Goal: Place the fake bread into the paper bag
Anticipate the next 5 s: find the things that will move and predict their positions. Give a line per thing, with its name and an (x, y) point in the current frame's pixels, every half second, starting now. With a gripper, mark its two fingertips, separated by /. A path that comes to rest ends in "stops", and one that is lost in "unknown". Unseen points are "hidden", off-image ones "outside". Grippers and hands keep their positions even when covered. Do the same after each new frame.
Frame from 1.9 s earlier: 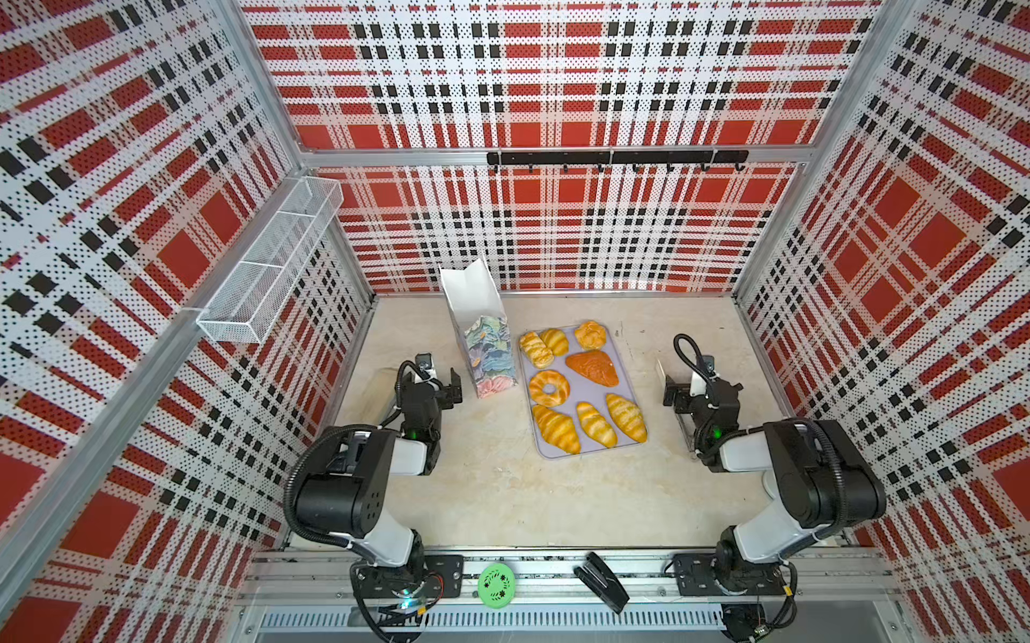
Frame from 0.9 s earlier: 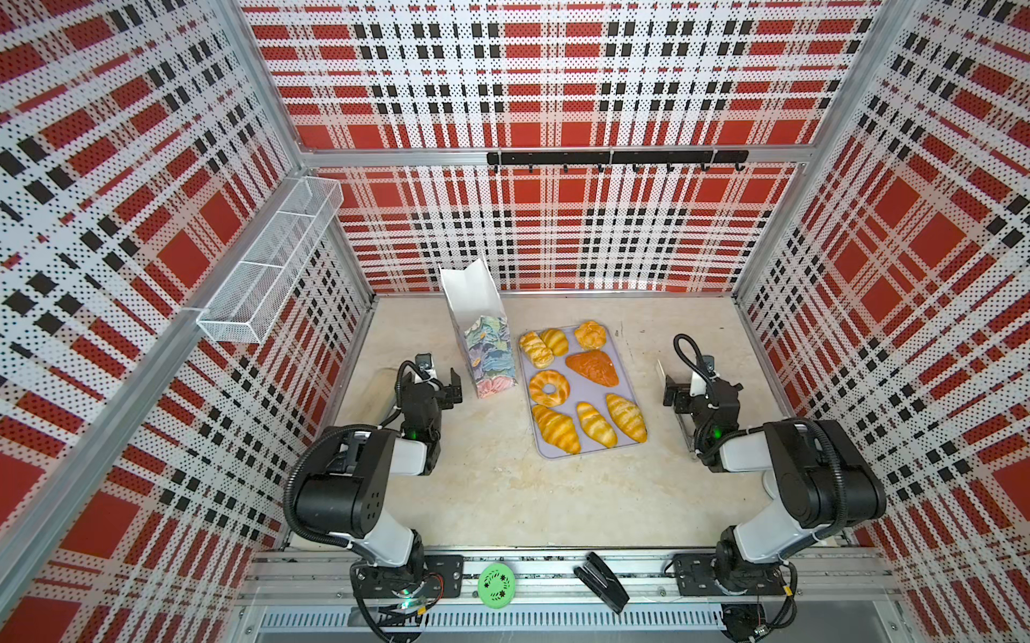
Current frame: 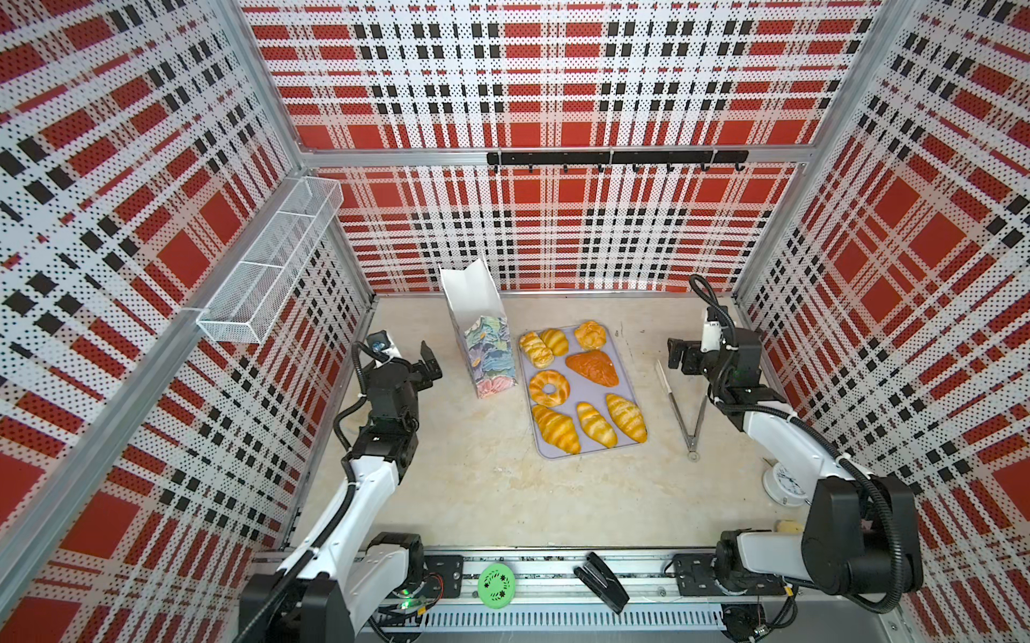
robot's left gripper: (380, 358)/(423, 345) (392, 333)/(439, 320) (428, 325)/(468, 314) (431, 322)/(454, 313) (446, 315)/(459, 310) (453, 312)/(453, 312) (445, 310)/(445, 310) (444, 309)/(444, 309) (435, 319)/(456, 309) (416, 323)/(457, 304) (426, 315)/(474, 303)
robot's right gripper: (670, 341)/(709, 341) (671, 348)/(710, 349) (680, 351)/(721, 353) (685, 358)/(726, 360) (688, 363)/(729, 365) (690, 368)/(732, 370) (691, 373)/(730, 376) (695, 392)/(725, 397) (694, 413)/(717, 419) (693, 413)/(709, 419) (688, 420)/(697, 423)

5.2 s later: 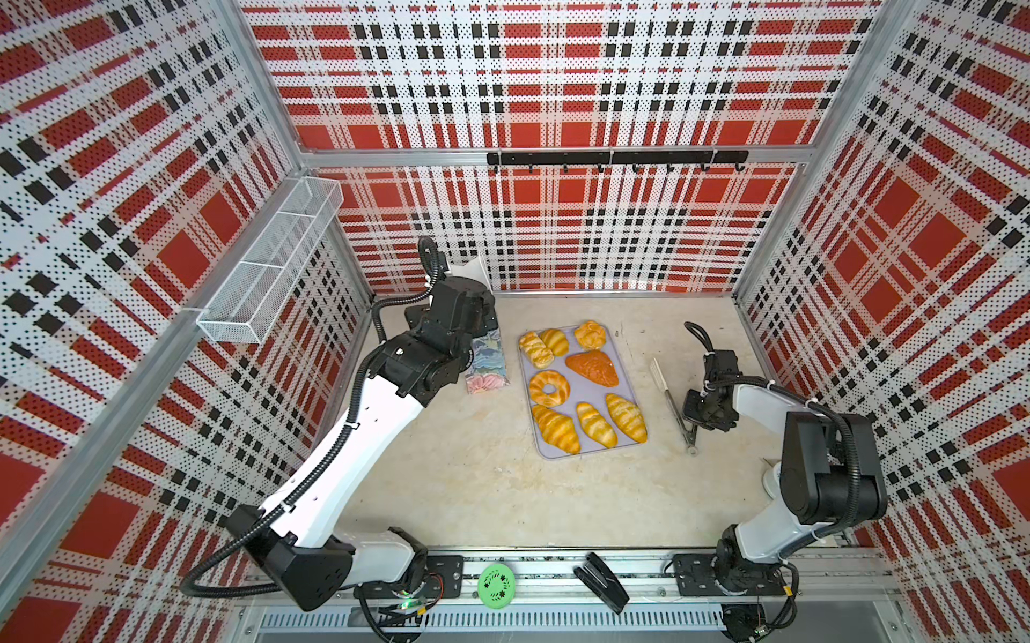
metal tongs with white tips: (684, 403) (688, 363) (675, 331) (662, 307) (646, 297) (623, 294) (621, 286) (620, 287) stops
robot's left gripper: (429, 308)/(478, 298) (481, 285)/(529, 286) (564, 272)/(605, 282) (600, 272)/(629, 276) (612, 281)/(632, 282) (615, 278)/(626, 278) (619, 282)/(628, 282) stops
robot's right gripper: (691, 418)/(694, 420) (696, 378)/(699, 379) (677, 350)/(680, 351) (660, 327)/(662, 328) (641, 320)/(643, 321) (619, 322)/(620, 324) (616, 312)/(617, 314) (614, 314)/(615, 316) stops

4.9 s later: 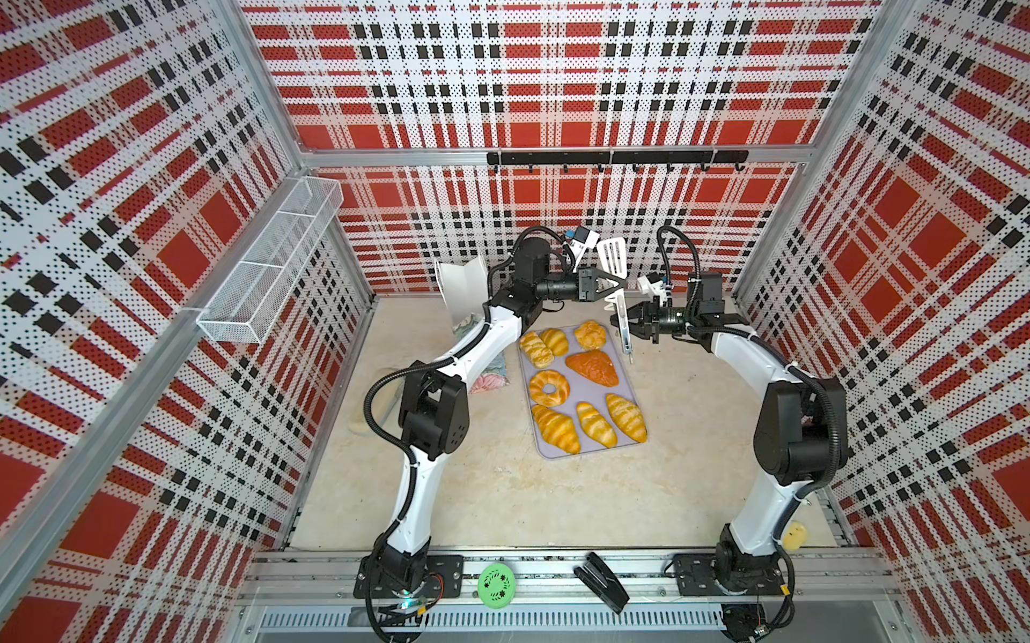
metal tongs with white tips: (620, 294) (622, 298) (633, 301) (644, 305) (652, 307) (658, 310) stops
robot's left gripper: (625, 284)/(627, 284) (627, 286)/(628, 286) (638, 288)/(638, 287) (649, 291)/(650, 291) (657, 294)/(659, 294) (664, 297)/(665, 297) stops
robot's right gripper: (610, 320)/(610, 322) (625, 308)/(628, 318) (649, 312)/(654, 327) (649, 320)/(651, 333) (648, 316)/(648, 329) stops

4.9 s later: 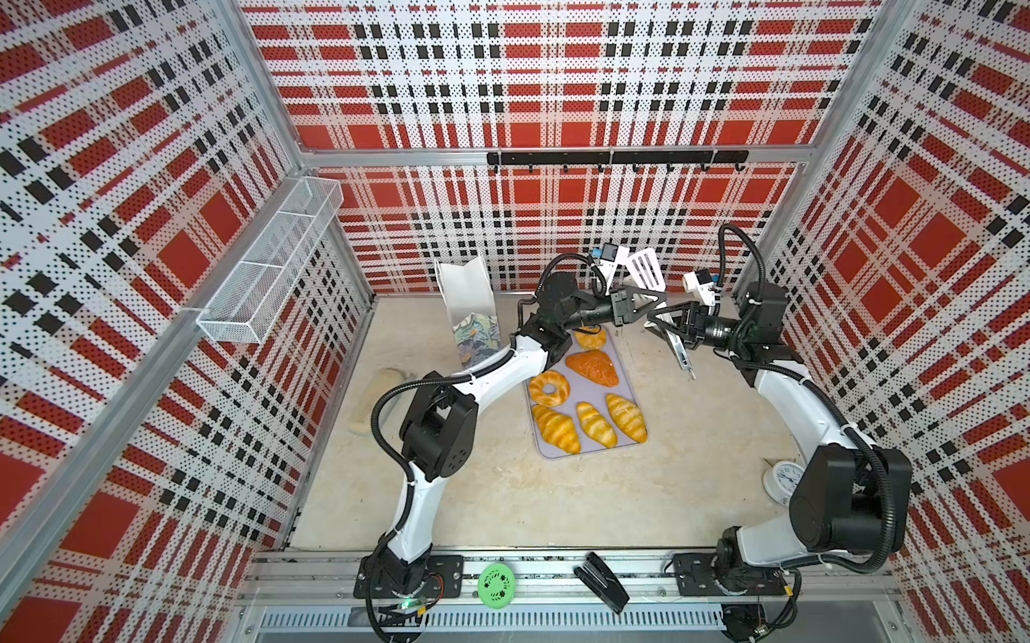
metal tongs with white tips: (661, 310) (659, 314) (663, 325) (671, 342) (666, 365) (658, 393) (652, 420) (649, 425) (645, 426) (637, 420) (636, 421)
robot's left gripper: (667, 297)/(667, 298) (665, 301)/(668, 302) (635, 304)/(643, 305) (615, 307)/(628, 307) (598, 316)/(619, 318) (578, 325)/(605, 331) (553, 340)/(585, 349) (540, 347)/(575, 359) (530, 356)/(566, 370) (526, 356)/(563, 371) (522, 368)/(559, 385)
robot's right gripper: (647, 316)/(645, 325) (646, 320)/(647, 328) (649, 326)/(655, 335) (658, 349)/(675, 356) (651, 374)/(674, 376) (645, 402)/(670, 400) (642, 431)/(668, 425) (643, 438)/(668, 433) (642, 445)/(664, 439) (634, 437)/(657, 430) (633, 438)/(656, 430)

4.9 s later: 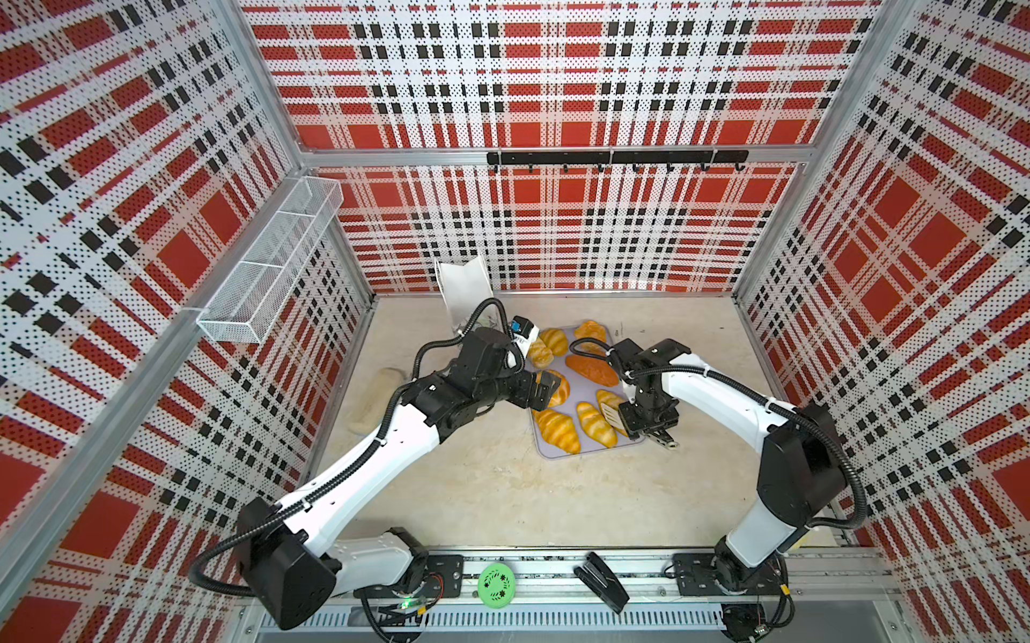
metal tongs with white tips: (636, 421) (636, 423) (642, 416) (646, 407) (639, 391) (630, 374) (611, 355) (583, 338) (553, 320) (523, 303) (502, 298)
striped oblong bread roll: (616, 413) (616, 413) (621, 404) (623, 393) (613, 375) (602, 355) (581, 332) (550, 312) (518, 291) (486, 272) (467, 264)
robot's left gripper: (522, 365)/(559, 382) (519, 369)/(556, 386) (513, 367)/(552, 384) (508, 366)/(547, 383) (495, 356)/(536, 371) (477, 343)/(518, 355) (454, 329)/(497, 338) (434, 326)/(478, 330) (416, 326)/(459, 323) (416, 334)/(456, 325) (416, 343)/(455, 333)
robot's right gripper: (634, 438)/(657, 430) (634, 438)/(654, 430) (640, 435)/(654, 430) (646, 421)/(660, 417) (640, 408)/(654, 404) (627, 388)/(641, 385) (607, 370)/(620, 367) (578, 351)/(591, 348) (549, 335)/(560, 333) (516, 318)/(527, 316) (496, 313)/(508, 310)

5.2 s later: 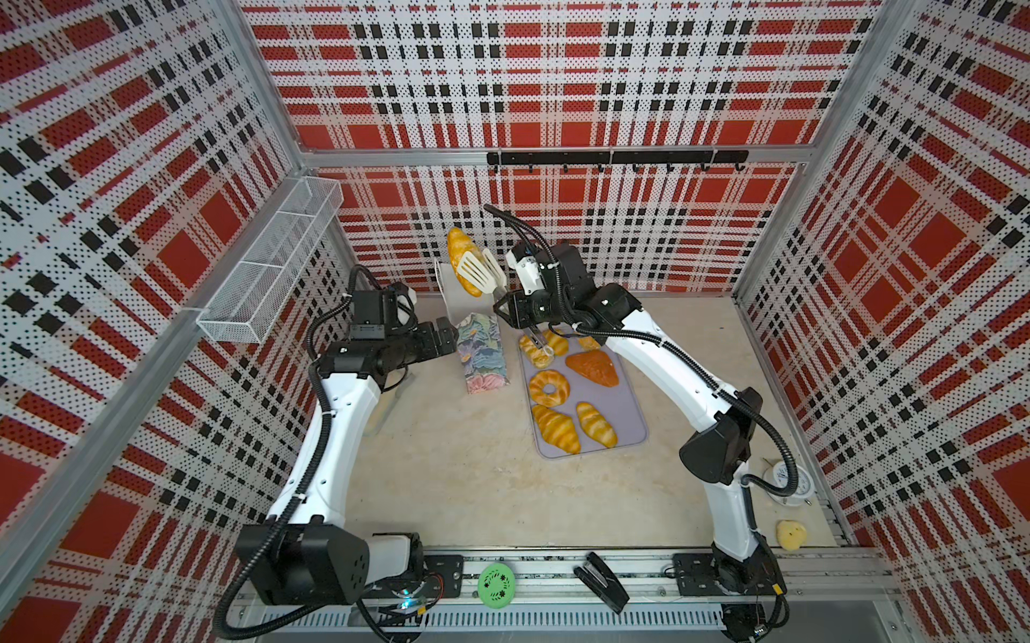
metal tongs with white tips: (500, 296) (507, 301) (515, 307) (519, 307) (521, 308) (523, 309) (526, 307) (537, 307) (579, 334) (624, 384) (645, 428)
striped oblong bread roll: (467, 262) (473, 268) (480, 276) (482, 278) (486, 278) (484, 309) hidden hidden hidden hidden hidden
robot's left gripper: (418, 344)/(456, 333) (426, 343)/(463, 333) (447, 339)/(481, 329) (462, 336)/(495, 327) (467, 330)/(499, 321) (457, 336)/(488, 324) (462, 337)/(493, 327) (457, 341)/(490, 331) (460, 357)/(498, 349) (479, 388)/(522, 384) (505, 425)/(550, 420)
robot's right gripper: (495, 309)/(506, 306) (500, 312)/(513, 308) (508, 317)/(522, 312) (510, 318)/(525, 312) (514, 319)/(530, 312) (514, 322)/(534, 313) (513, 321)/(534, 312) (517, 317)/(538, 308) (561, 348)/(581, 336) (613, 399)/(632, 387) (635, 446)/(653, 433)

